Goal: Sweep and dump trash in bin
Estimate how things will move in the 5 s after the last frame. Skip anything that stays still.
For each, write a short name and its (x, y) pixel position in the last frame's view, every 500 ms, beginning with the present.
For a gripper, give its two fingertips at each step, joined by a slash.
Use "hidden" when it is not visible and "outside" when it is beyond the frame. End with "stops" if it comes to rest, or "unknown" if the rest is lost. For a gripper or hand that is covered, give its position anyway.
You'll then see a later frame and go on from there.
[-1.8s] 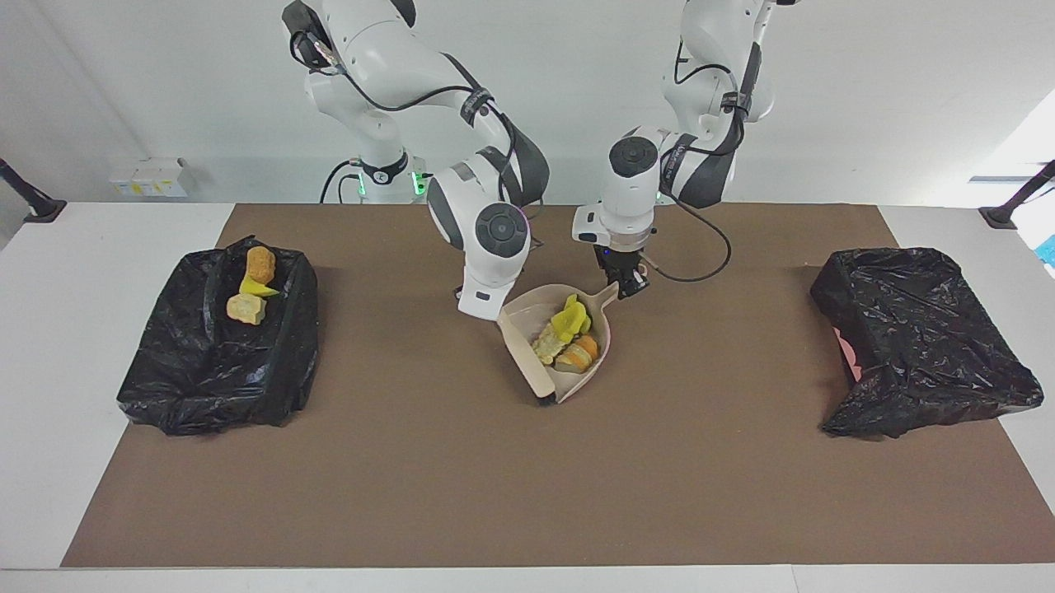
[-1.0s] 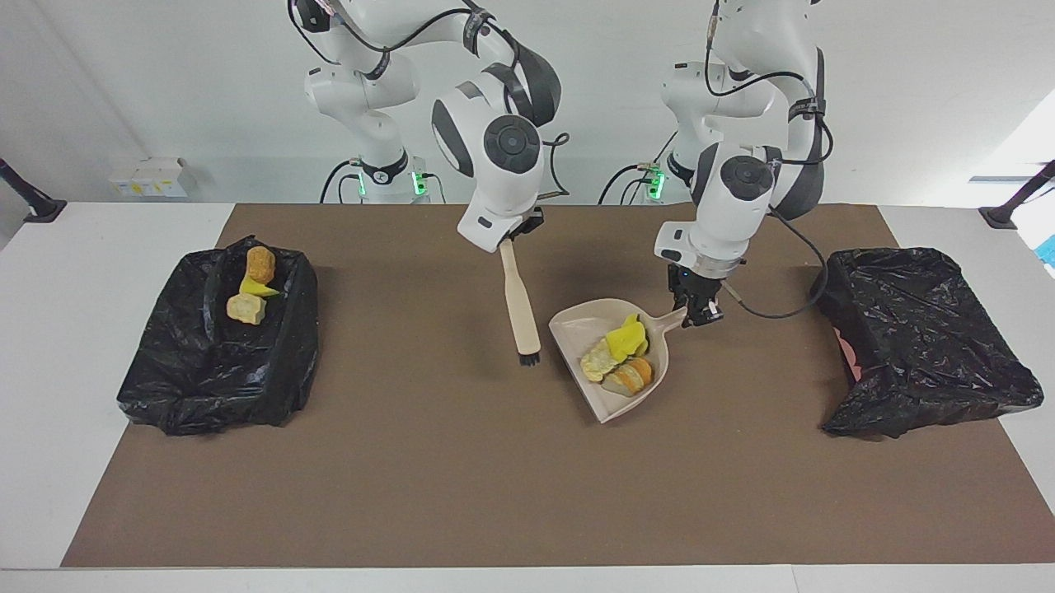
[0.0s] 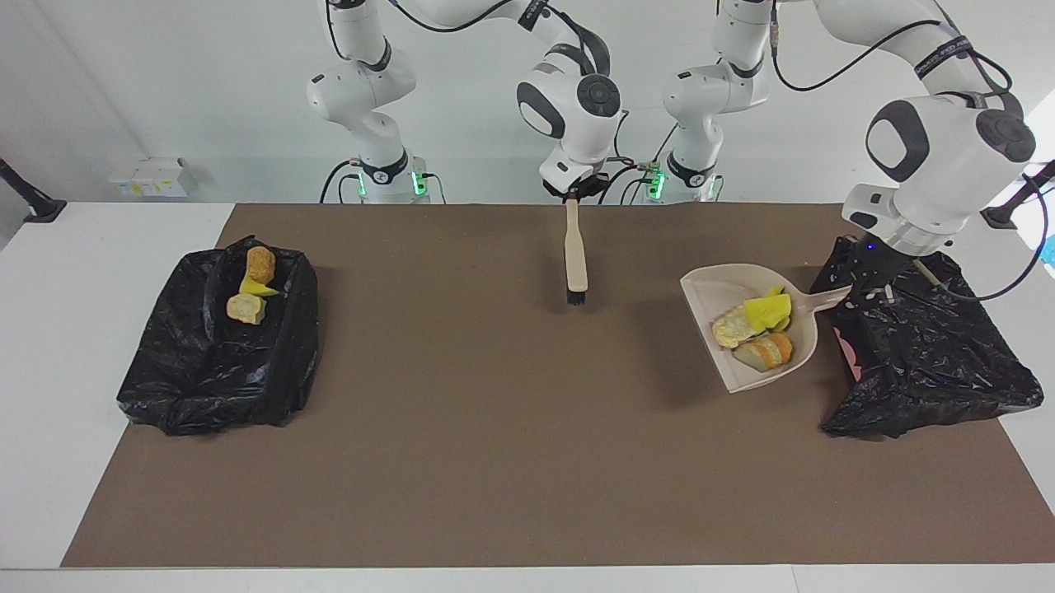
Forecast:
beige dustpan: (752, 324) (830, 303) (921, 283) (963, 290) (989, 289) (1013, 266) (986, 272) (908, 300) (819, 318) (724, 324) (635, 336)
beige hand brush: (574, 250) (568, 250) (555, 245) stops
orange-crusted bread piece: (763, 351) (842, 331) (935, 309) (969, 318) (958, 333) (953, 352) stops
pale yellow food scrap: (734, 326) (810, 305) (897, 287) (912, 303) (918, 314) (918, 318) (920, 321) hidden (920, 321) stops
yellow sponge piece: (765, 311) (843, 291) (931, 271) (958, 286) (958, 295) (951, 298) (934, 298) hidden (933, 296) stops
yellow and green sponge piece: (778, 306) (858, 288) (947, 267) (982, 276) (989, 283) (987, 275) hidden hidden (958, 315) stops
robot's left gripper: (833, 294)/(842, 308) (914, 276)/(924, 290) (1017, 244)/(1029, 257) outside outside outside outside (978, 224)/(997, 234) (853, 240)/(872, 247) (730, 237)/(748, 242) (635, 257)/(652, 260)
robot's right gripper: (565, 201)/(576, 202) (559, 205)/(570, 206) (548, 199)/(558, 200) (543, 200)/(553, 201) (535, 203)/(559, 204) (539, 236)/(576, 239) (471, 297)/(513, 307) (389, 289)/(437, 298) (328, 206)/(382, 217) (312, 195)/(366, 207) (295, 186)/(353, 197)

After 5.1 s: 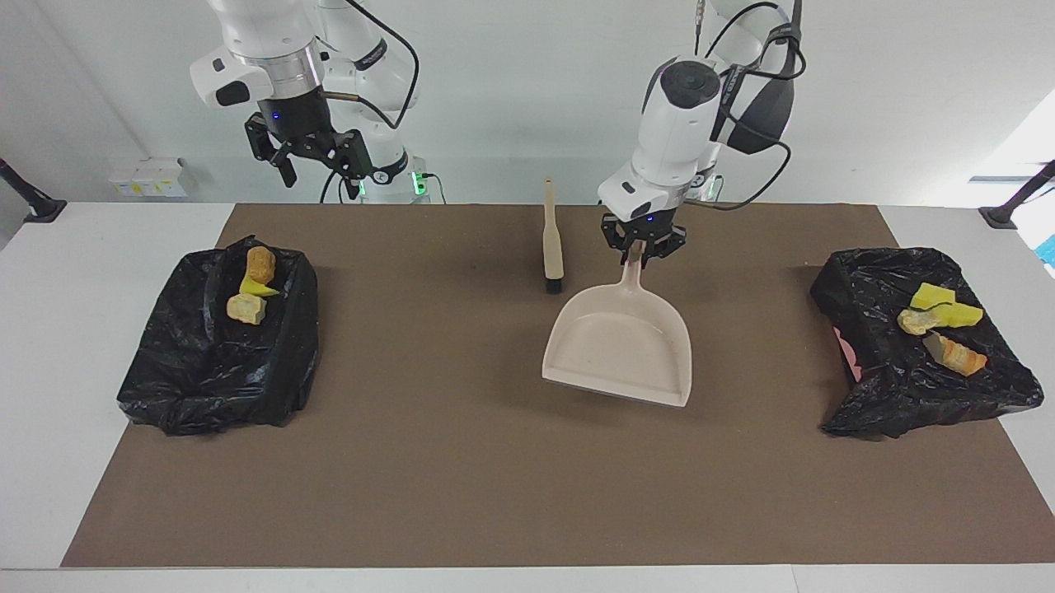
beige dustpan: (620, 338) (573, 373) stops
robot's left gripper: (623, 264)/(640, 267) (568, 306)/(583, 308) (566, 313)/(581, 315) (563, 314)/(605, 317) (628, 333)/(675, 333) (713, 336)/(762, 337) (772, 303)/(826, 306) (786, 287)/(839, 286) (788, 274)/(842, 275) (801, 241)/(859, 245) (803, 222)/(861, 227)
robot's right gripper: (293, 184)/(351, 196) (268, 174)/(325, 188) (256, 169)/(311, 185) stops

